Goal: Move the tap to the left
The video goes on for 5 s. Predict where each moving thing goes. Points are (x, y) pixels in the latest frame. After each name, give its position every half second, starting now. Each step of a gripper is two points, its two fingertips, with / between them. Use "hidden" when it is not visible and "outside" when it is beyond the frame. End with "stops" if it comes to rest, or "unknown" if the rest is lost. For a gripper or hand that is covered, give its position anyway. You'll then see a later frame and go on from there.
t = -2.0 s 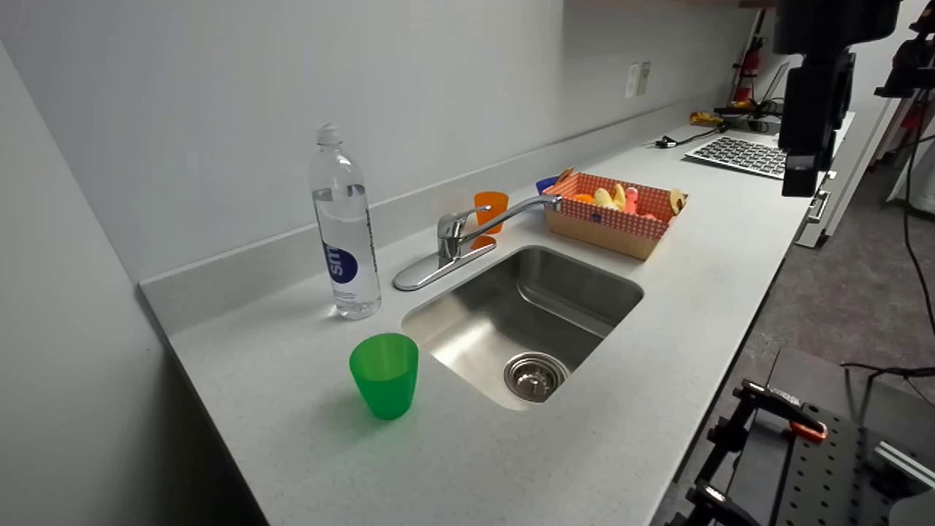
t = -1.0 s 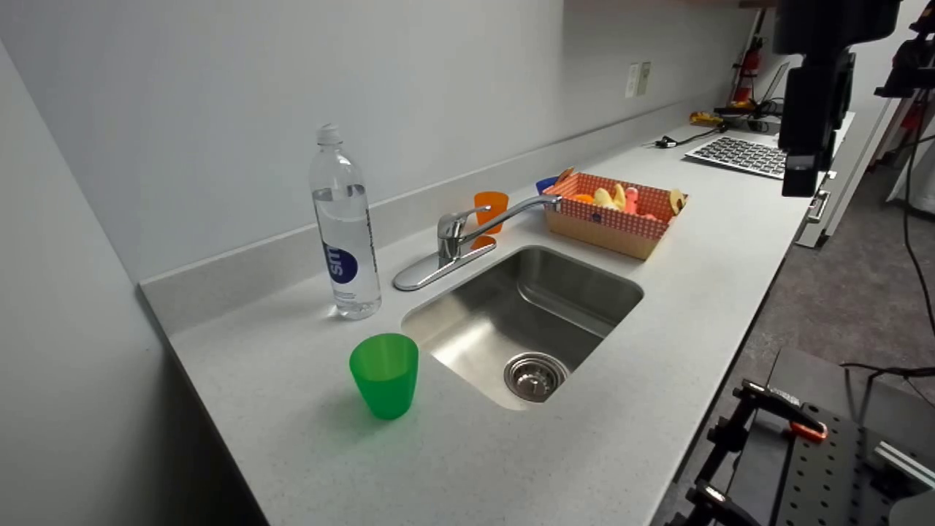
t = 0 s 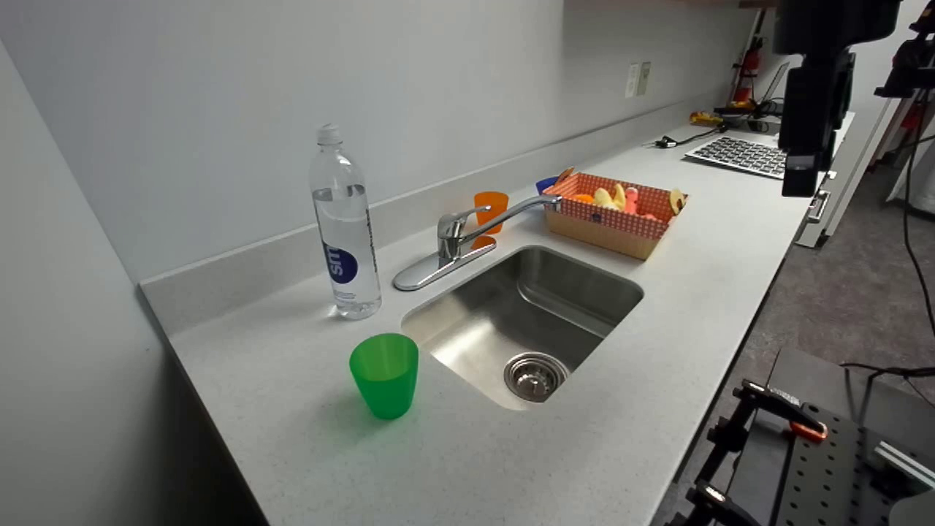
gripper: (815, 169)/(798, 194) (815, 169)/(798, 194) (814, 170)/(797, 195) (783, 167)/(762, 191) (699, 165)/(668, 184) (628, 162)/(590, 176) (579, 158)/(540, 170) (561, 163)/(523, 175) (561, 162)/(523, 176) (554, 160)/(519, 174) (553, 160)/(518, 174)

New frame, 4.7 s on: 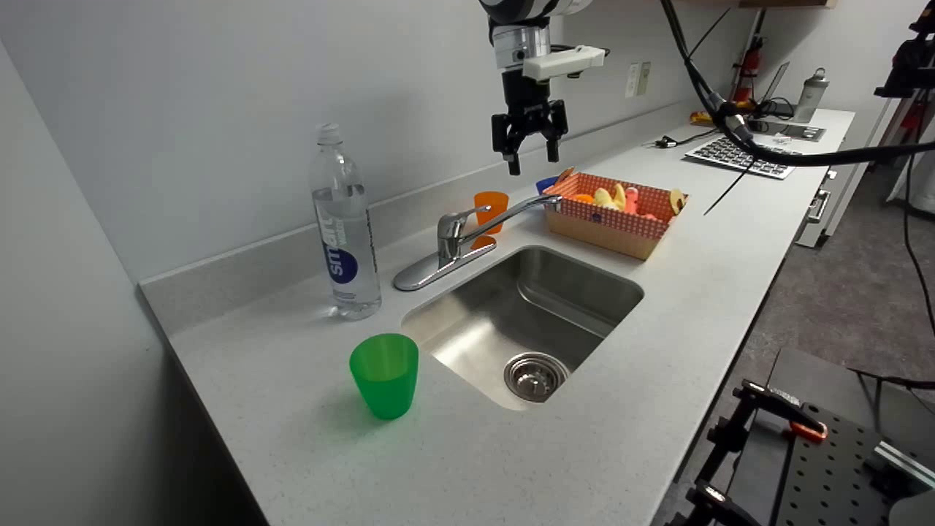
gripper: (553, 161)/(518, 174) (553, 160)/(518, 174) (553, 161)/(518, 174) (551, 168)/(519, 183) (555, 188)/(526, 206) (551, 201)/(536, 211) (534, 199)/(534, 199) (538, 199)/(538, 199) (538, 202)/(538, 202) (525, 192)/(524, 192) (527, 193)/(526, 193)

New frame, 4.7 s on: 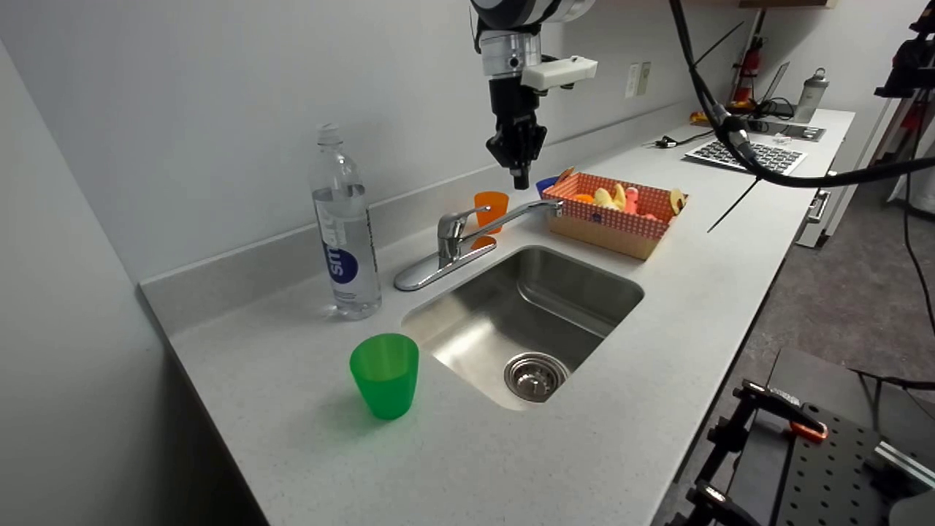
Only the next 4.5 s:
chrome tap spout: (513, 218) (513, 218) (513, 218) (513, 218) (513, 218) (513, 218) (512, 220) (509, 224) (498, 230) (483, 238)
gripper: (523, 187)/(523, 188) (531, 198)/(531, 198) (537, 201)/(537, 202) (551, 198)/(551, 198) (546, 198)/(546, 198) (547, 202)/(547, 202) (547, 208)/(547, 208) (554, 212)/(554, 212) (532, 224)/(532, 224) (502, 232)/(502, 232)

